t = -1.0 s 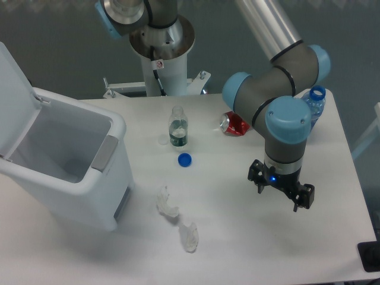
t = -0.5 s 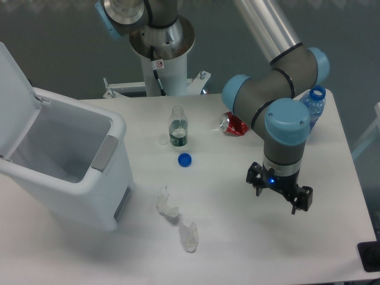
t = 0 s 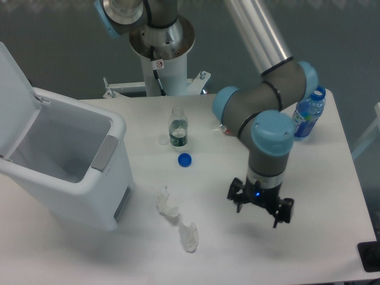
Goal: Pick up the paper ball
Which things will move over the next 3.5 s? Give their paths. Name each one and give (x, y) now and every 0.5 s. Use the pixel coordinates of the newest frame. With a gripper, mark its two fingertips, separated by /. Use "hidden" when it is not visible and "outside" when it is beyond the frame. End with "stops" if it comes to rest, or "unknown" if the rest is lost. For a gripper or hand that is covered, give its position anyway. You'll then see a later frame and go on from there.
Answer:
crumpled white paper ball: (189, 237) (189, 237) (190, 238) (190, 238) (190, 239) (209, 228) (228, 217) (247, 206)
gripper: (274, 223)/(241, 210) (237, 236)/(205, 222) (215, 236)/(185, 223) (210, 242)/(180, 230) (199, 242)/(182, 234) (193, 241)/(189, 239) (217, 238)/(212, 236) (248, 207)/(247, 207)

